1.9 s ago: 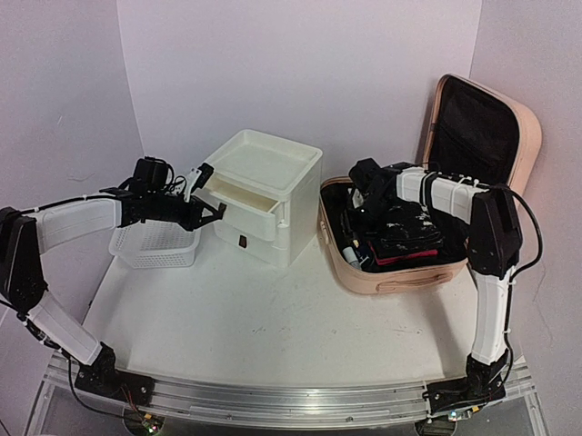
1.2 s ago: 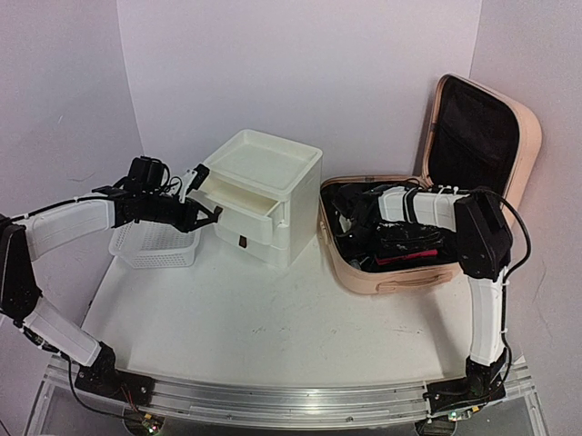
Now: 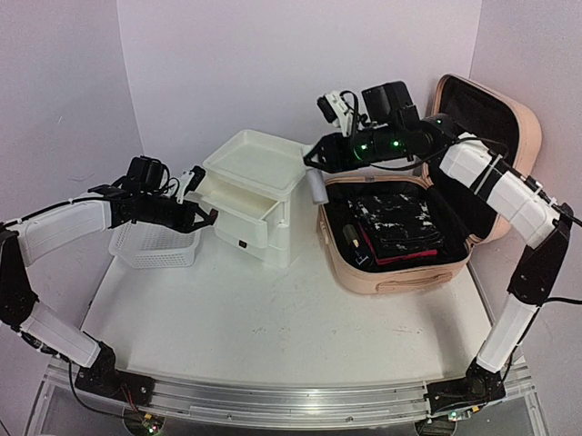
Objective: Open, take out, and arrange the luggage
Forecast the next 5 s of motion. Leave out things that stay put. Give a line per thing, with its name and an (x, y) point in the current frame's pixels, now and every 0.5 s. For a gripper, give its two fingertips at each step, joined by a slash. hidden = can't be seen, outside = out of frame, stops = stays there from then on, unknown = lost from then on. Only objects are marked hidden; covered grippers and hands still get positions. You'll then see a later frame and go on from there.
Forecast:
white cosmetic tube: (314, 175) (281, 183) (248, 192) (241, 200) hidden hidden hidden hidden hidden hidden hidden
robot's left gripper: (210, 221)/(210, 221) (211, 215)/(211, 215) (211, 215)/(211, 215) (211, 215)/(211, 215) (215, 218)/(215, 218) (232, 197)/(233, 198) (221, 199)/(235, 203) (227, 218)/(242, 224) (240, 222)/(252, 229) (237, 221)/(245, 225) (236, 223)/(236, 223)
robot's right gripper: (307, 161)/(315, 160) (234, 166)/(241, 164) (236, 186)/(243, 180) (229, 203)/(237, 195) (230, 200)/(253, 186) (315, 184)/(349, 174) (337, 230)/(372, 221) (337, 228)/(372, 220) (336, 230)/(371, 224) (336, 234)/(371, 227) (348, 229)/(376, 225)

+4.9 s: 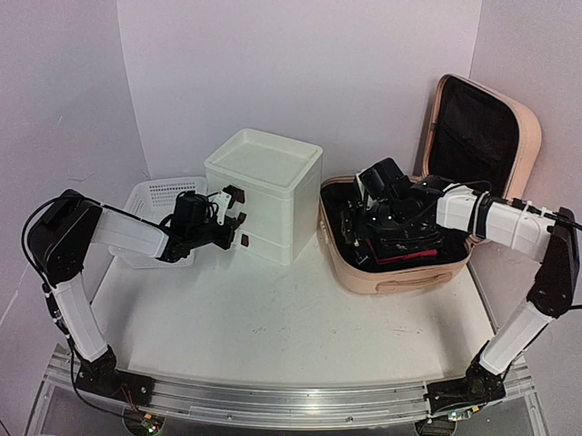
small bottle with gold neck: (352, 237) (352, 237) (350, 237) (353, 226) (313, 214) (237, 214) (243, 225) (251, 229) (250, 229) hidden hidden
robot's left gripper: (237, 223)/(238, 223) (227, 221)/(227, 221) (218, 234)/(219, 234) (219, 237)/(219, 237) (220, 239)/(221, 239) (220, 241)/(220, 241) (219, 241)/(220, 241) (219, 241)/(220, 242) (230, 233)/(230, 233) (242, 219)/(244, 220) (240, 219)/(252, 225)
robot's right gripper: (344, 231)/(377, 226) (343, 231)/(362, 228) (341, 237)/(356, 234) (347, 233)/(358, 231) (300, 189)/(309, 185) (227, 217)/(234, 208) (234, 225)/(240, 215) (229, 228)/(244, 209) (274, 193)/(299, 176) (341, 240)/(369, 232) (334, 236)/(362, 230)

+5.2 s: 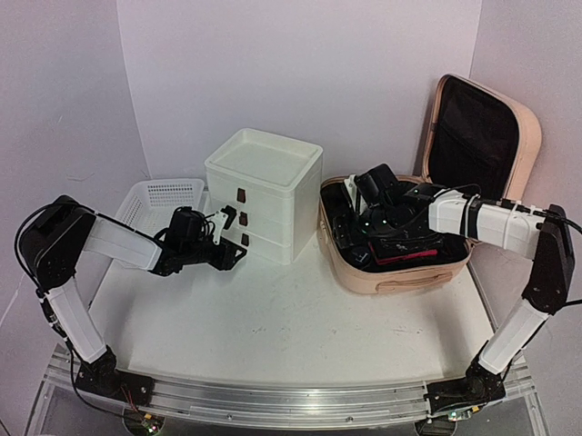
dark round compact: (361, 258) (361, 258) (361, 258) (361, 258) (361, 258) (361, 258) (361, 258) (361, 258) (347, 227) (342, 220) (343, 222)
robot's left gripper: (230, 243)/(245, 251) (234, 248)/(249, 254) (238, 243)/(254, 245) (241, 240)/(250, 240) (245, 241)/(245, 241) (239, 243)/(239, 243) (229, 258)/(229, 258) (227, 262)/(227, 262) stops
robot's right gripper: (333, 236)/(361, 230) (333, 241)/(361, 235) (335, 247)/(363, 242) (337, 247)/(365, 242) (337, 246)/(365, 241) (344, 243)/(372, 240) (353, 241)/(374, 240) (350, 261)/(373, 257) (357, 260)/(371, 257) (344, 229)/(368, 227) (334, 221)/(357, 226)

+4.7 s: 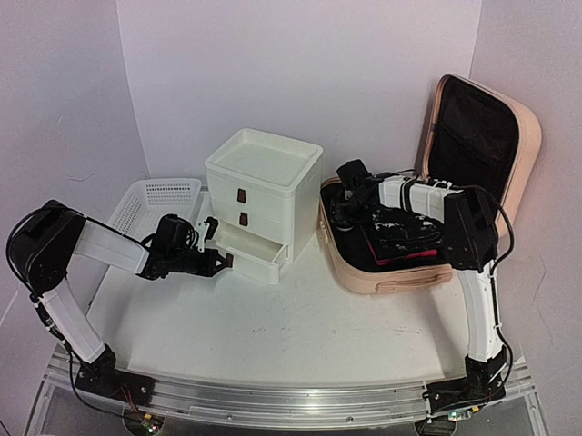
dark round compact: (343, 223) (343, 221) (342, 218) (347, 209) (327, 214) (261, 244) (252, 253) (255, 256) (257, 257) hidden hidden
robot's left gripper: (227, 264)/(227, 264) (226, 264)/(227, 264) (226, 264)/(227, 264) (226, 264)/(227, 264) (226, 265)/(226, 265) (221, 270)/(221, 270) (220, 273)/(220, 273) (221, 273)/(221, 273) (232, 250)/(235, 250) (236, 240)/(246, 238) (233, 241)/(235, 240)
robot's right gripper: (334, 218)/(357, 220) (331, 217)/(357, 224) (335, 216)/(353, 219) (333, 217)/(352, 218) (338, 203)/(357, 207) (253, 245)/(269, 239) (241, 253)/(260, 244) (239, 258)/(268, 244) (291, 224)/(327, 213) (300, 239)/(337, 229) (300, 243)/(336, 232)

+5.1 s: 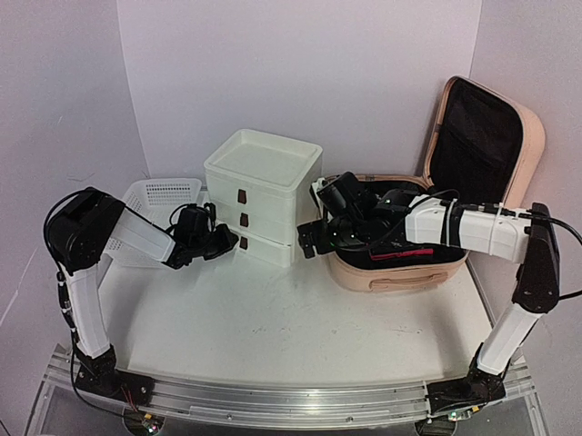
white three-drawer cabinet: (264, 195) (264, 194) (265, 193) (265, 193) (262, 193) (251, 185) (244, 180) stops
white perforated basket: (152, 224) (152, 224) (152, 224) (152, 224) (147, 225) (143, 242) (150, 263) (152, 268) (164, 271) (198, 282) (202, 286)
robot's left gripper: (235, 239)/(237, 238) (234, 238)/(242, 234) (192, 212)/(211, 210) (180, 228)/(195, 229) (178, 241)/(183, 241) (173, 257)/(177, 257) (180, 278)/(192, 276) (170, 259)/(193, 249) (205, 288)/(224, 276) (229, 282)/(248, 278) (133, 238)/(166, 237)
robot's right gripper: (300, 242)/(336, 232) (308, 239)/(344, 230) (305, 228)/(337, 215) (299, 228)/(329, 213) (283, 226)/(309, 211) (254, 210)/(281, 200) (260, 221)/(288, 215) (303, 227)/(335, 224) (303, 241)/(335, 241) (262, 273)/(295, 272) (238, 279)/(260, 275)

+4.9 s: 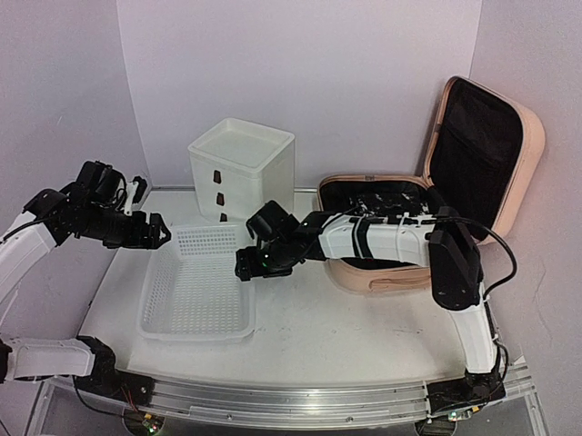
white perforated basket: (199, 282) (221, 306) (233, 303) (243, 300) (242, 299) (240, 297) (230, 286) (241, 276) stops
robot's left gripper: (137, 238)/(169, 237) (133, 240)/(166, 240) (163, 254)/(194, 251) (163, 253)/(192, 249) (166, 256)/(196, 254) (167, 255)/(193, 260) (176, 267)/(186, 265) (181, 272)/(199, 264) (170, 266)/(194, 260) (163, 242)/(186, 236) (164, 238)/(185, 234)
robot's right gripper: (237, 274)/(263, 271) (267, 285)/(271, 284) (300, 275)/(303, 273) (266, 269)/(272, 261) (315, 244)/(344, 222) (351, 229)/(387, 240) (356, 220)/(392, 234) (394, 218)/(422, 240) (392, 229)/(408, 258) (397, 225)/(406, 255) (399, 224)/(405, 252)

